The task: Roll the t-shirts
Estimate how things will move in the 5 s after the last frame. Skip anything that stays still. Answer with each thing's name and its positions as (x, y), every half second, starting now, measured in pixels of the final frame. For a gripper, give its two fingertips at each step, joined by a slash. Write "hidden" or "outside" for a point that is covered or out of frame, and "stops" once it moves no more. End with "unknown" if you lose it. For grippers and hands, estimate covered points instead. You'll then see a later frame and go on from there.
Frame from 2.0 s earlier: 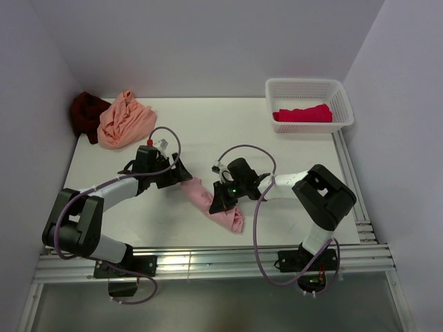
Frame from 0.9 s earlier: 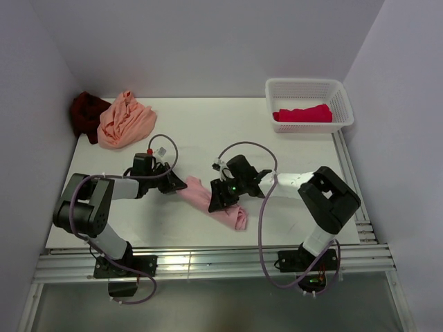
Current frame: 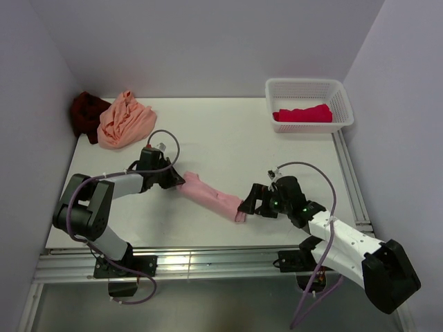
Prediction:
rolled pink t-shirt: (211, 198) (211, 198) (212, 197) (215, 196) (222, 185) (232, 140) (249, 111) (266, 107) (257, 119) (246, 126) (249, 140)
white plastic basket: (309, 105) (309, 105) (309, 105) (309, 105) (309, 105) (309, 105) (309, 105) (309, 105) (286, 113) (251, 133) (246, 136)
rolled red t-shirt: (303, 115) (303, 115) (303, 115) (303, 115) (303, 115) (303, 115) (303, 115) (303, 115) (281, 124) (245, 146) (240, 149)
robot's left gripper: (184, 181)/(184, 181) (185, 181)/(185, 181) (185, 181)/(185, 181) (188, 181)/(188, 181) (193, 180)/(193, 180) (204, 131)/(204, 131) (230, 102)/(230, 102) (260, 102)/(260, 102) (245, 118)/(245, 118) (224, 112)/(224, 112) (225, 146)/(225, 146)
robot's right gripper: (238, 208)/(254, 211) (233, 207)/(247, 212) (231, 205)/(243, 211) (238, 207)/(238, 207) (249, 188)/(249, 188) (259, 137)/(259, 137) (272, 106)/(272, 106) (281, 108)/(281, 108) (257, 129)/(257, 129) (257, 131)/(257, 131) (271, 131)/(271, 131)

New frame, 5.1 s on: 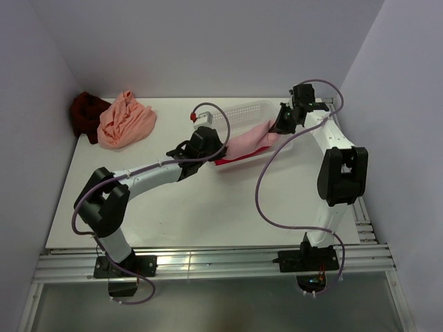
rolled pink t-shirt: (249, 142) (245, 121) (239, 131) (239, 133) (241, 133) (240, 133) (239, 134) stops
white plastic basket: (246, 136) (246, 136) (246, 136) (246, 136) (246, 135) (245, 135) (240, 137) (237, 138) stops
robot's left gripper: (225, 148)/(225, 148) (220, 131)/(220, 131) (215, 138)/(215, 138) (214, 139)/(214, 139) (215, 137)/(215, 137) (213, 136)/(214, 136) (206, 141)/(214, 139) (202, 141)/(213, 137) (203, 127)/(212, 125) (220, 136)/(222, 135) (207, 143)/(207, 143)
robot's right gripper: (271, 132)/(271, 132) (265, 112)/(265, 112) (257, 125)/(257, 125) (262, 130)/(262, 130) (265, 131)/(265, 131) (263, 131)/(266, 132) (260, 125)/(267, 127) (255, 122)/(258, 123) (256, 132)/(256, 132) stops

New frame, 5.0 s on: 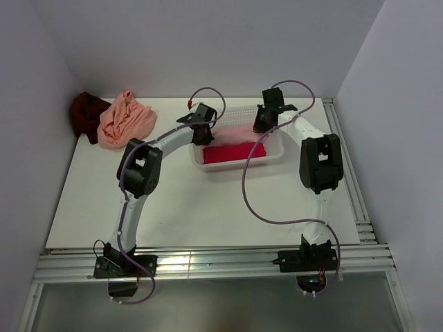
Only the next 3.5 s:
rolled pink t-shirt: (235, 135) (234, 135) (234, 135) (234, 135) (234, 135) (234, 135) (229, 116) (228, 111)
white plastic basket: (236, 138) (236, 138) (236, 138) (236, 138) (236, 138) (236, 138) (228, 116) (226, 111)
rolled red t-shirt: (234, 152) (234, 152) (234, 152) (234, 152) (234, 152) (234, 152) (227, 129) (225, 123)
robot's left gripper: (207, 142)/(207, 142) (204, 133)/(204, 133) (199, 125)/(200, 125) (169, 143)/(186, 138) (159, 175)/(178, 170) (153, 183)/(173, 178) stops
robot's right gripper: (254, 131)/(254, 131) (258, 130)/(259, 130) (258, 129)/(264, 132) (242, 139)/(264, 142) (247, 181)/(268, 182) (236, 178)/(257, 180) (229, 141)/(250, 144) (255, 168)/(276, 170)

